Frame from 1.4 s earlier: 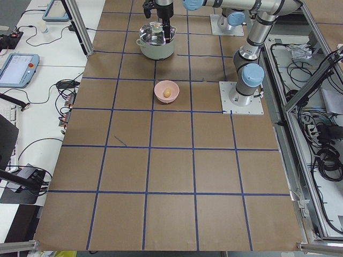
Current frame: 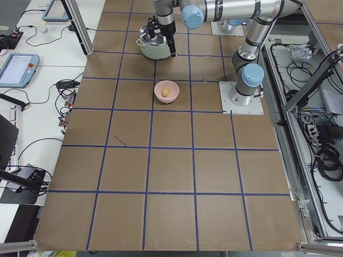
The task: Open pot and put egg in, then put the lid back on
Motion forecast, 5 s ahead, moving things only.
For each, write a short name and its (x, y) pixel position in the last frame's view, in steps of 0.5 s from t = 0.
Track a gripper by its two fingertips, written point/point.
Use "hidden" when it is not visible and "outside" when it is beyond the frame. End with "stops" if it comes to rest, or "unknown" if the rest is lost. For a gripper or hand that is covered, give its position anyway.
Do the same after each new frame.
robot's left gripper: (174, 57)/(171, 46) (172, 79)/(169, 67) (165, 91)/(164, 80) (164, 96)/(163, 85) (165, 96)/(163, 85) (167, 97)/(163, 86) (169, 97)/(162, 87) (171, 96)/(162, 88) (173, 96)/(163, 89) stops
robot's right gripper: outside (161, 0)/outside (161, 1)/outside (161, 1)/outside (161, 1)/outside (161, 1)/outside (157, 7)/(161, 1) (153, 19)/(156, 13) (155, 29)/(157, 22) (155, 32)/(156, 25) (155, 32)/(156, 27)

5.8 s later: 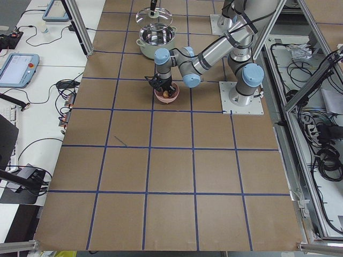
brown egg: (166, 94) (163, 89) (160, 81) (157, 65) (155, 49) (153, 39) (154, 40) (155, 42) (156, 43) (156, 44) hidden
glass pot lid: (154, 18) (156, 7) (157, 1) stops
robot's left gripper: (170, 96)/(166, 92) (168, 95)/(163, 91) (163, 83)/(159, 79) (156, 61)/(153, 56) (155, 45)/(153, 40) (153, 40)/(153, 35) (153, 41)/(154, 37) (155, 45)/(156, 40) (155, 46)/(156, 42) (155, 47)/(157, 43) (153, 43)/(156, 35)
robot's right gripper: (152, 17)/(153, 13) outside outside outside stops

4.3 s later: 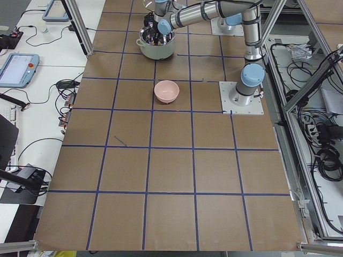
glass pot lid: (160, 2) (160, 2) (160, 2) (160, 2) (160, 2) (160, 2) (160, 2) (160, 3) (158, 10) (157, 17) (157, 24)
robot's left gripper: (156, 47)/(157, 43) (155, 46)/(156, 41) (153, 41)/(154, 32) (160, 39)/(158, 28) (164, 34)/(163, 23) (160, 38)/(160, 27) (165, 40)/(165, 30) stops
robot's right gripper: outside outside outside outside outside outside outside outside outside (155, 12)/(157, 8) (154, 21)/(155, 17)

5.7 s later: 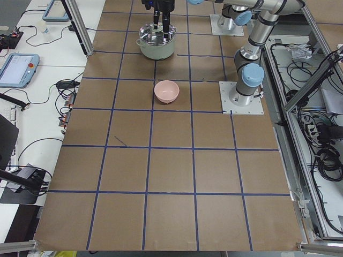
robot's right gripper: (155, 29)/(156, 26) (155, 31)/(156, 28) (154, 29)/(154, 26) (154, 29)/(153, 25) (153, 28)/(153, 25) (154, 28)/(154, 25) (154, 29)/(155, 26) (155, 30)/(156, 27) (155, 30)/(155, 26) (154, 28)/(155, 23) (148, 14)/(150, 9)

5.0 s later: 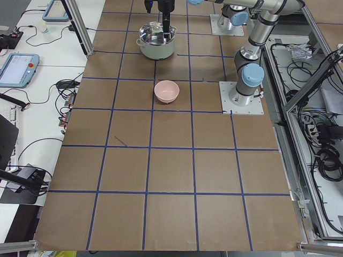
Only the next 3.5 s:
robot's right gripper: (149, 16)/(150, 10) (151, 1)/outside (152, 1)/outside (153, 1)/outside (153, 0)/outside (153, 0)/outside (154, 0)/outside outside

